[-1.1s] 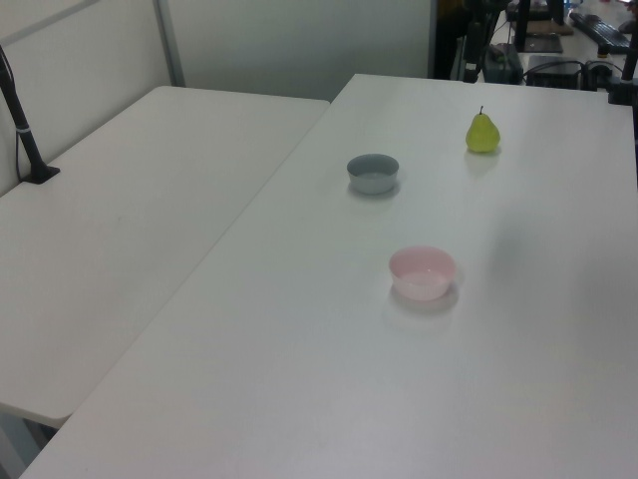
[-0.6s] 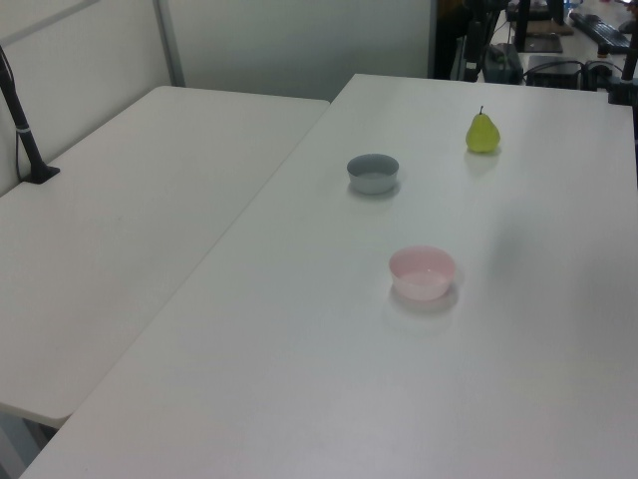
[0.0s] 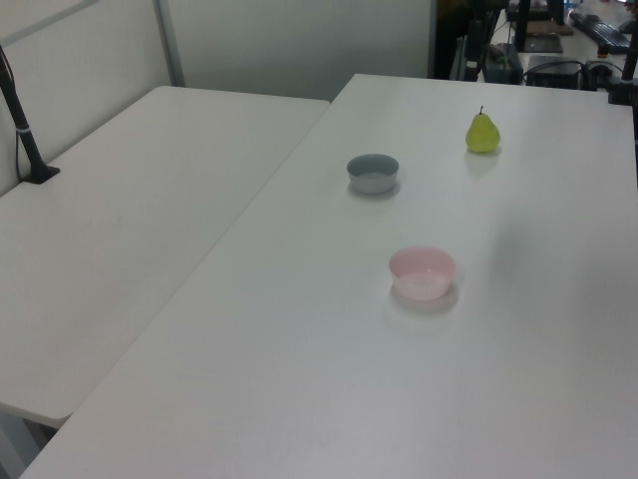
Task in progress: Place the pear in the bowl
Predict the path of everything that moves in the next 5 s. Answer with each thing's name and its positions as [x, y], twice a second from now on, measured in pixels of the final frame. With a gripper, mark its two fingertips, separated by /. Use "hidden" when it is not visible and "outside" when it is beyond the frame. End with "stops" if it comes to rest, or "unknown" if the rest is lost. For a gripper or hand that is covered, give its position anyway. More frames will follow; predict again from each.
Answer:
green pear: [482, 135] [482, 135] [482, 135] [482, 135] [482, 135] [482, 135] [482, 135] [483, 135] [483, 130] [486, 105] [492, 67]
gripper: [478, 65]/[470, 81] [480, 57]/[480, 73] [494, 32]/[496, 48] [495, 49]/[497, 66] [495, 78]/[493, 96] [491, 100]/[485, 120] [489, 113]/[482, 133] [489, 125]/[483, 143] [488, 130]/[483, 145] [490, 96]/[486, 110] [496, 63]/[494, 75]

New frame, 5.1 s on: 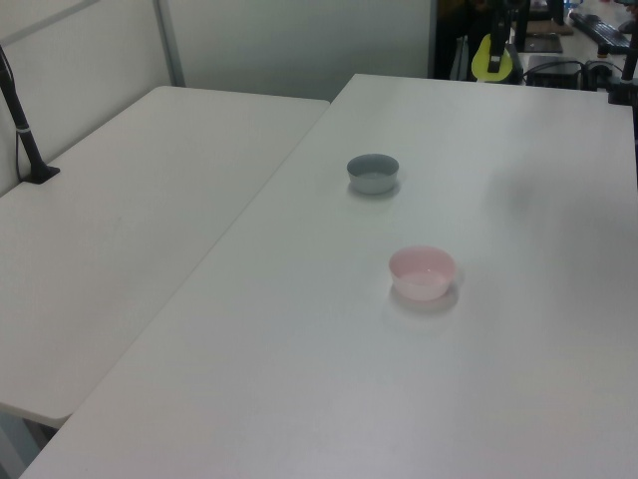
green pear: [492, 60] [485, 53] [462, 92] [441, 172] [425, 234] [423, 256] [425, 266] stops
gripper: [496, 59]/[493, 72] [490, 53]/[484, 65] [465, 95]/[460, 109] [445, 170]/[442, 187] [427, 233]/[424, 253] [424, 251]/[421, 272] [428, 243]/[423, 269] [438, 198]/[430, 223] [456, 132]/[444, 153] [484, 80]/[470, 97] [493, 50]/[482, 66]

